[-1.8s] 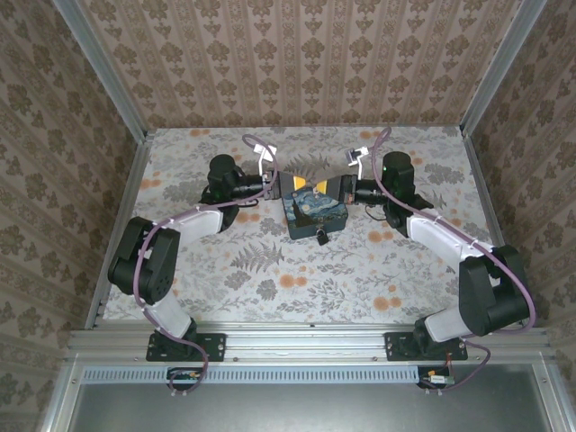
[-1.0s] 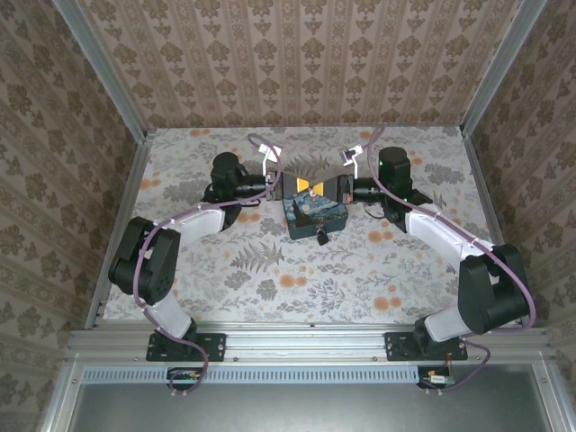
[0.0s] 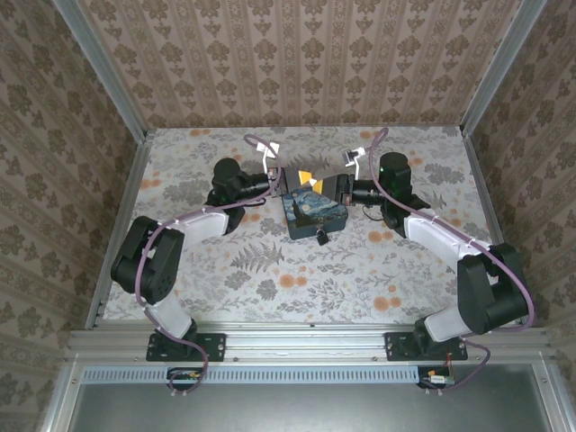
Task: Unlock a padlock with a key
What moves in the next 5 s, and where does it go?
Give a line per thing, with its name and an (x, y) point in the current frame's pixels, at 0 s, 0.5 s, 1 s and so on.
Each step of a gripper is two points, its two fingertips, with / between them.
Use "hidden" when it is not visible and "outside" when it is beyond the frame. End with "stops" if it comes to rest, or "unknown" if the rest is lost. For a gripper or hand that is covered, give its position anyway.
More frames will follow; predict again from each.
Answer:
small silver keys on ring: (311, 184) (313, 185) (313, 185) (312, 185) (310, 185) (323, 200) (356, 236) (365, 257) (367, 257) (364, 261) (360, 264)
robot's left gripper: (311, 175)/(311, 175) (311, 176)/(311, 176) (311, 175)/(311, 175) (310, 174)/(310, 174) (309, 173)/(309, 173) (299, 176)/(301, 175) (301, 237)/(320, 238) (309, 246)/(331, 245) (314, 241)/(333, 236) (317, 238)/(327, 235) (327, 237)/(334, 235)
robot's right gripper: (312, 186)/(315, 188) (313, 180)/(314, 181) (313, 180)/(314, 181) (311, 180)/(313, 182) (311, 181)/(311, 181) (317, 187)/(317, 187) (359, 239)/(359, 239) (368, 260)/(368, 260) (370, 259)/(371, 259) (367, 264)/(367, 264) (363, 266)/(363, 267)

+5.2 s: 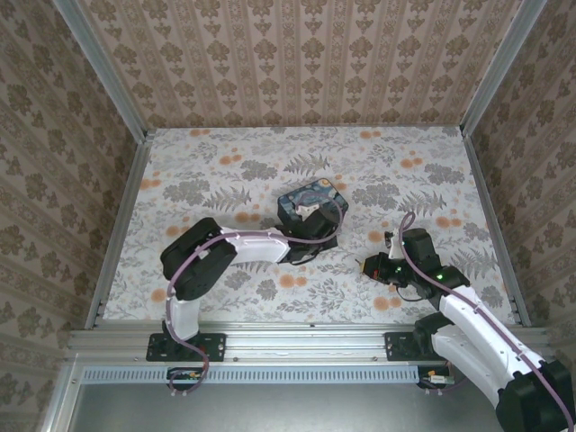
blue painted tin box: (312, 207) (314, 201) (312, 189) (310, 177) (308, 165) (307, 166) (305, 165) (303, 165) stops
small black padlock: hidden (332, 224) (324, 207) (315, 190) (307, 173) (306, 174) (305, 174) (303, 173) stops
small silver keys on ring: (359, 265) (352, 265) (340, 238) (329, 212) (318, 185) (318, 186) (317, 186) (316, 187) stops
robot's left gripper: (330, 236)/(332, 235) (333, 227)/(334, 226) (322, 192)/(323, 191) (310, 173)/(310, 172) (310, 176)/(310, 174) (309, 177)/(309, 176) (309, 177)/(309, 176) stops
robot's right gripper: (362, 266)/(362, 267) (355, 266)/(355, 266) (335, 215)/(335, 216) (322, 190)/(322, 190) (320, 184)/(320, 184) (319, 185)/(319, 185) (319, 186)/(319, 186) (319, 186)/(319, 186) (317, 188)/(317, 189) stops

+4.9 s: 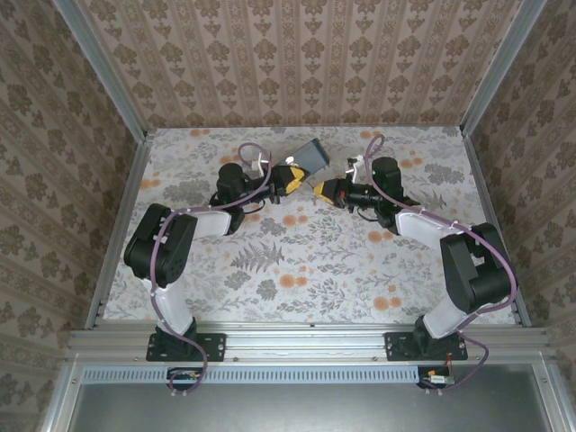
robot's right gripper: (315, 190)/(315, 190) (315, 190)/(315, 190) (315, 190)/(315, 190) (315, 190)/(315, 190) (314, 188)/(315, 188) (315, 190)/(315, 191) (315, 191)/(315, 192) (314, 188)/(315, 188) (313, 188)/(313, 188) (310, 180)/(310, 181) (302, 187)/(302, 187)

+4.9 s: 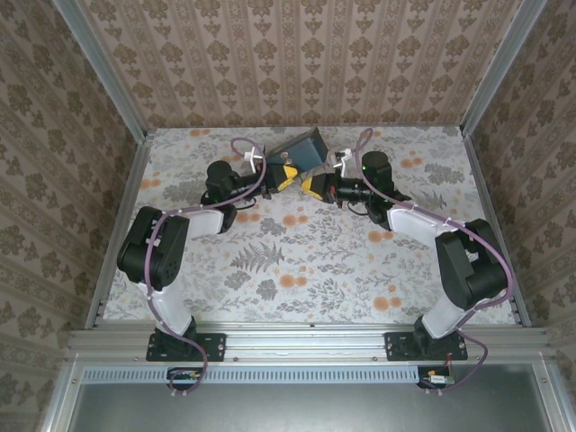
blue painted tin box: (297, 154) (299, 162) stops
small silver keys on ring: (301, 187) (301, 194) (304, 199) (304, 200) (303, 198) stops
robot's right gripper: (302, 186)/(302, 186) (303, 193)/(303, 194) (306, 198)/(306, 198) (306, 201)/(306, 201) (305, 197)/(305, 198) (305, 197)/(305, 197) (304, 196)/(304, 196) (303, 195)/(303, 196) (302, 196)/(302, 196) (300, 197)/(301, 197) (306, 195)/(306, 195)

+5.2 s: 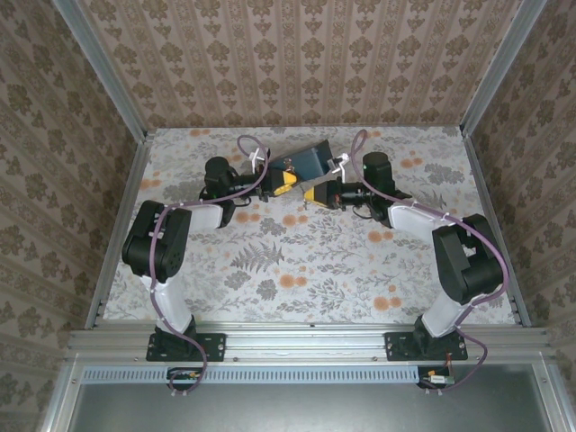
robot's right gripper: (304, 196)/(305, 196) (303, 196)/(303, 196) (302, 194)/(302, 195) (302, 194)/(302, 194) (302, 193)/(302, 194) (301, 192)/(301, 193) (299, 192)/(299, 192) (299, 191)/(300, 192) (298, 185)/(298, 185) (301, 180)/(305, 185) (298, 184)/(300, 187)

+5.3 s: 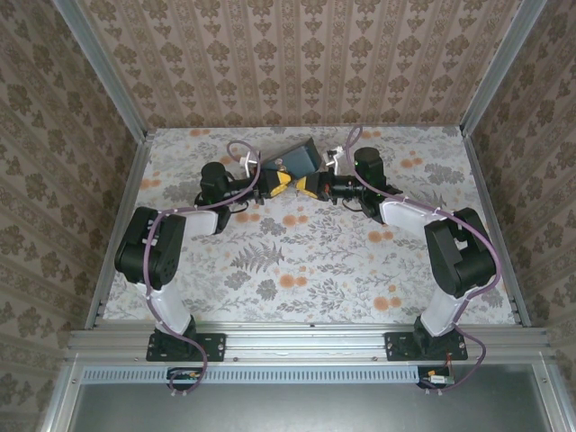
blue painted tin box: (291, 163) (287, 158) (282, 160) (277, 172) (279, 178) (279, 178) (279, 174) (278, 171) (284, 170) (288, 173) (291, 175)
small black padlock: (286, 175) (284, 171) (280, 171) (275, 179) (277, 185) (279, 184) (279, 181) (280, 177) (284, 177) (287, 180) (290, 183)
small silver keys on ring: (294, 186) (292, 182) (288, 182) (284, 190) (286, 196) (288, 196) (288, 192) (289, 187) (292, 188) hidden hidden
robot's left gripper: (290, 180)/(290, 179) (290, 172)/(289, 171) (283, 179)/(283, 178) (277, 185)/(277, 184) (282, 189)/(283, 188) (282, 189)/(283, 187) (282, 187)/(283, 186) (284, 180)/(285, 179) (288, 181)/(288, 180) (292, 186)/(292, 185) (294, 187)/(294, 186)
robot's right gripper: (297, 185)/(297, 185) (293, 175)/(293, 175) (293, 183)/(298, 187) (296, 202)/(305, 194) (287, 197)/(295, 185) (286, 197)/(291, 188) (287, 192)/(288, 190) (290, 185)/(290, 184) (294, 185)/(295, 185) (303, 196)/(313, 188) (295, 203)/(303, 190)

